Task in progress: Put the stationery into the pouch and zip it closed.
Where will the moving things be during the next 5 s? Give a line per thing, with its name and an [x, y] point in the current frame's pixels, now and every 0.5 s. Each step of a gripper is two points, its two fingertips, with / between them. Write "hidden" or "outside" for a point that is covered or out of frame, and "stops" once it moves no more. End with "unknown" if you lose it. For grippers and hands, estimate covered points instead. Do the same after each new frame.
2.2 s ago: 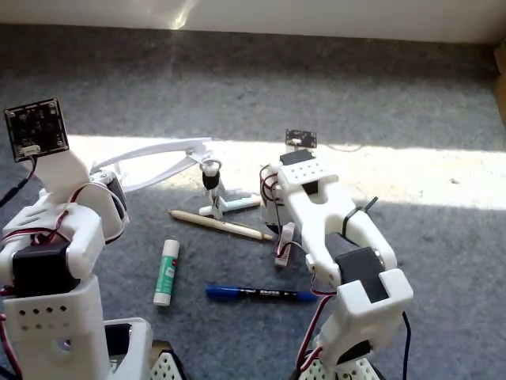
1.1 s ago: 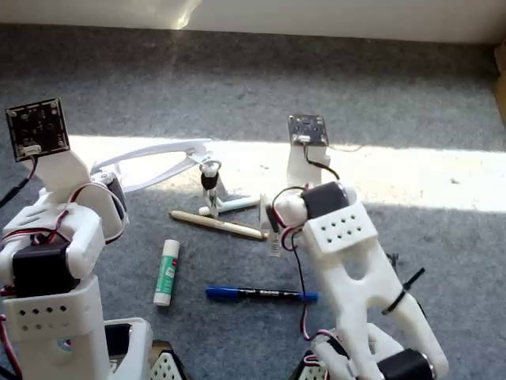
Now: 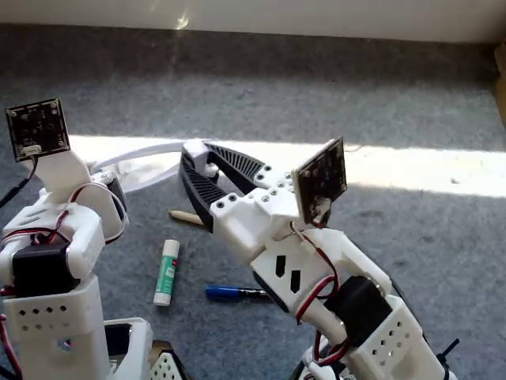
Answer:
translucent white zipper pouch: [152, 165] [153, 168] [153, 169] [153, 169] [155, 167] [152, 165] [146, 165] [141, 164] [127, 162] [123, 162] [123, 162]
eraser in lilac sleeve: [195, 158] [162, 161] [169, 163] [173, 158] [157, 171] [134, 173] [123, 172] [117, 172] [104, 174] [98, 175] [97, 175]
left gripper: [113, 187]/[110, 180] [114, 189]/[111, 183] [114, 189]/[111, 183] [115, 189]/[111, 183] [117, 188]/[114, 182] [115, 188]/[112, 181] [108, 188]/[104, 181] [103, 188]/[100, 181] [91, 188]/[87, 182] stops
right gripper: [184, 153]/[205, 144] [155, 157]/[174, 144] [165, 161]/[182, 146] [168, 154]/[185, 143] [169, 156]/[188, 139] [184, 160]/[204, 142] [204, 189]/[225, 175] [238, 256]/[258, 241] [243, 293]/[259, 275] [234, 301]/[246, 282] [233, 302]/[244, 284]

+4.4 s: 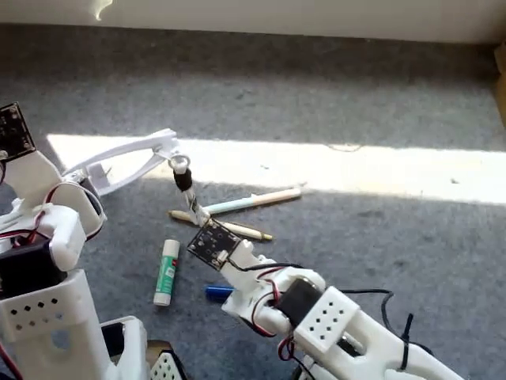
blue and black marker: [262, 294] [262, 295] [262, 296] [262, 297] [262, 297] [262, 297] [262, 299] [272, 302] [269, 295] [262, 287] [265, 276]
right gripper: [234, 301]/[247, 282] [233, 302]/[244, 284] [232, 303]/[241, 286] [232, 305]/[239, 287] [232, 305]/[238, 288] [232, 305]/[238, 289] [232, 305]/[237, 291] [239, 304]/[245, 290] [236, 288]/[247, 276] [231, 270]/[245, 260] [240, 253]/[254, 245]

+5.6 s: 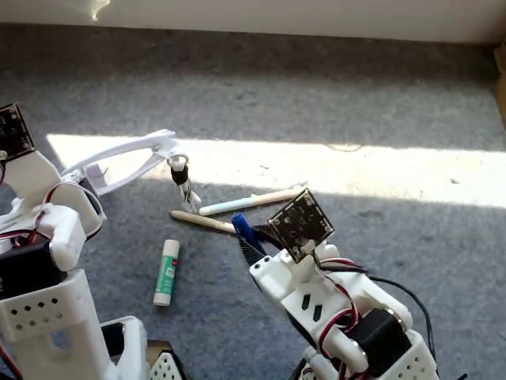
translucent white zipper pouch: [122, 162] [122, 162] [122, 162] [122, 162] [122, 162] [130, 162] [134, 161] stops
blue and black marker: [259, 253] [255, 238] [246, 220] [234, 206] [222, 192] [211, 180] [183, 175] [156, 162] [144, 154] [162, 152] [158, 161]
left gripper: [88, 188]/[84, 182] [88, 188]/[84, 182] [88, 188]/[84, 182] [88, 188]/[84, 182] [88, 188]/[84, 182] [97, 187]/[93, 181] stops
right gripper: [238, 234]/[253, 228] [237, 219]/[253, 217] [228, 200]/[246, 200] [216, 184]/[235, 186] [203, 168]/[224, 172] [198, 171]/[221, 167] [171, 174]/[196, 167] [144, 158]/[168, 153] [135, 146]/[155, 144] [155, 146]/[174, 143] [160, 158]/[178, 152]

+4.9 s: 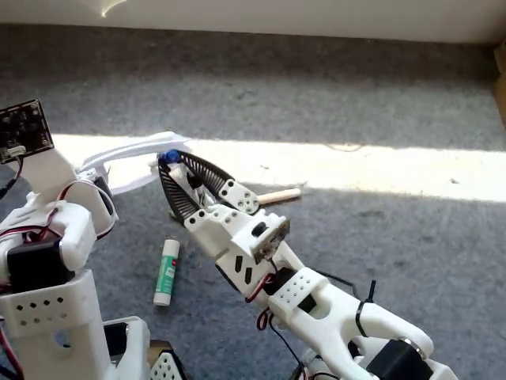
translucent white zipper pouch: [135, 162] [135, 162] [131, 162] [124, 162] [110, 161] [98, 161] [86, 159] [73, 159] [66, 158] stops
eraser in lilac sleeve: [100, 173] [100, 173] [98, 174] [95, 174] [80, 175] [67, 176] hidden hidden hidden hidden hidden
blue and black marker: [164, 160] [136, 164] [123, 167] [119, 167] [109, 166] [97, 166] [85, 167] [72, 170] [64, 172] stops
left gripper: [101, 187]/[97, 180] [101, 187]/[97, 180] [98, 187]/[94, 181] [91, 188]/[87, 182] [79, 189]/[75, 183] [70, 190]/[66, 184] [60, 191]/[55, 185] [50, 192]/[45, 187] [44, 193]/[40, 188] stops
right gripper: [161, 157]/[179, 153] [158, 164]/[174, 150] [170, 171]/[186, 155] [193, 178]/[210, 166] [192, 190]/[209, 181] [175, 216]/[195, 208] [159, 243]/[183, 238] [157, 252]/[182, 249] [158, 256]/[184, 254] [159, 258]/[183, 255] [160, 258]/[180, 257]

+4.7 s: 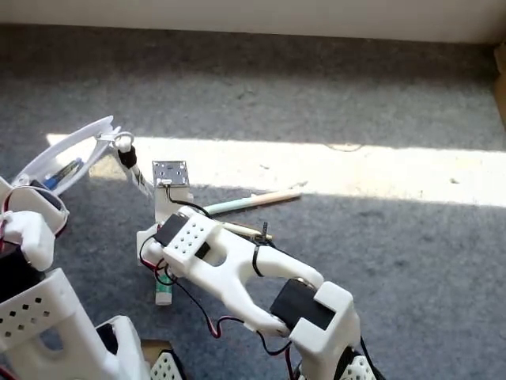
translucent white zipper pouch: [66, 158] [66, 158] [66, 158] [66, 158] [66, 158] [78, 156] [99, 159] [116, 167] [134, 169] stops
blue and black marker: [64, 172] [64, 172] [64, 172] [64, 172] [64, 172] [70, 171] [86, 172] [105, 174] [119, 173] stops
green and white glue stick: [165, 272] [170, 274] [172, 275] [180, 274] [188, 268] [196, 254] [198, 240] [207, 224] [219, 208] [212, 202] [204, 195]
left gripper: [44, 193]/[40, 188] [44, 193]/[40, 188] [44, 193]/[40, 188] [44, 193]/[40, 188] [45, 193]/[40, 187] [56, 189]/[51, 184] [74, 190]/[69, 184] [86, 196]/[82, 189] [103, 192]/[99, 186] stops
right gripper: [158, 258]/[180, 256] [162, 258]/[179, 257] [164, 258]/[181, 257] [172, 256]/[189, 256] [180, 248]/[197, 249] [188, 233]/[206, 234] [190, 219]/[209, 219] [197, 201]/[217, 202] [208, 184]/[229, 183] [201, 178]/[224, 176] [195, 172]/[220, 169]

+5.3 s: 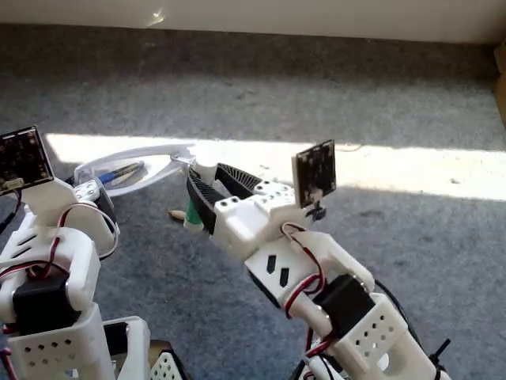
translucent white zipper pouch: [134, 169] [134, 169] [134, 171] [134, 173] [134, 176] [134, 178] [135, 177] [136, 175] [136, 174] [128, 173] [117, 173]
blue and black marker: [119, 173] [119, 173] [119, 173] [118, 173] [117, 174] [117, 174] [117, 174] [116, 174] [116, 174] [112, 176] [105, 178]
green and white glue stick: [200, 192] [198, 176] [183, 160] [169, 158] [159, 166] [154, 172] [151, 175] [148, 178] [144, 177] [134, 168] [130, 168]
left gripper: [103, 192]/[99, 186] [103, 192]/[99, 186] [103, 193]/[99, 187] [103, 194]/[99, 188] [104, 195]/[100, 189] [104, 195]/[100, 189] [104, 195]/[100, 189] [104, 195]/[100, 189] [104, 195]/[100, 188] [98, 195]/[93, 189] [89, 196]/[84, 190]
right gripper: [191, 169]/[217, 165] [191, 159]/[221, 151] [178, 146]/[207, 137] [164, 146]/[192, 136] [154, 154]/[181, 143] [148, 162]/[174, 149] [146, 173]/[169, 157] [144, 183]/[164, 164] [144, 193]/[160, 171] [157, 195]/[173, 175] [173, 194]/[191, 175]

